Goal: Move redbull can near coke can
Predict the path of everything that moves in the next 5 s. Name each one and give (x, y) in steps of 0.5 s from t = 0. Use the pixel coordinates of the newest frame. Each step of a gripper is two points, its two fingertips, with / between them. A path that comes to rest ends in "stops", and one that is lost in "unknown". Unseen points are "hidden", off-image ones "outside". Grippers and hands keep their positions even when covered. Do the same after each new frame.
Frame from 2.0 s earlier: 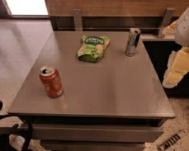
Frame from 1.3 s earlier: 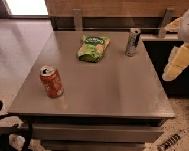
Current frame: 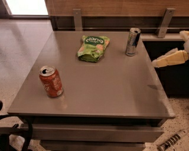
white gripper with yellow fingers: (153, 64)/(180, 33) (147, 56)/(179, 35) (144, 53)/(175, 35) (141, 52)/(169, 33) (137, 50)/(160, 32) (132, 49)/(153, 31) (127, 47)/(146, 30) (126, 45)/(143, 31) (127, 42)/(139, 33) (128, 40)/(135, 35) (128, 39)/(136, 33)

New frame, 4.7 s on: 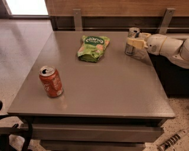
Red Bull can: (132, 41) (134, 40) (135, 39) (131, 43) (121, 54) (107, 63) (96, 66) (86, 70) (82, 75) (82, 76) (82, 76)
white gripper with yellow fingers: (127, 40)/(135, 35) (129, 38)/(137, 33) (129, 38)/(137, 32) (125, 43)/(134, 35) (114, 54)/(123, 45) (100, 63)/(108, 53) (88, 68)/(95, 56) (78, 72)/(84, 58) (74, 77)/(80, 63) (74, 79)/(80, 65) (74, 80)/(80, 65)

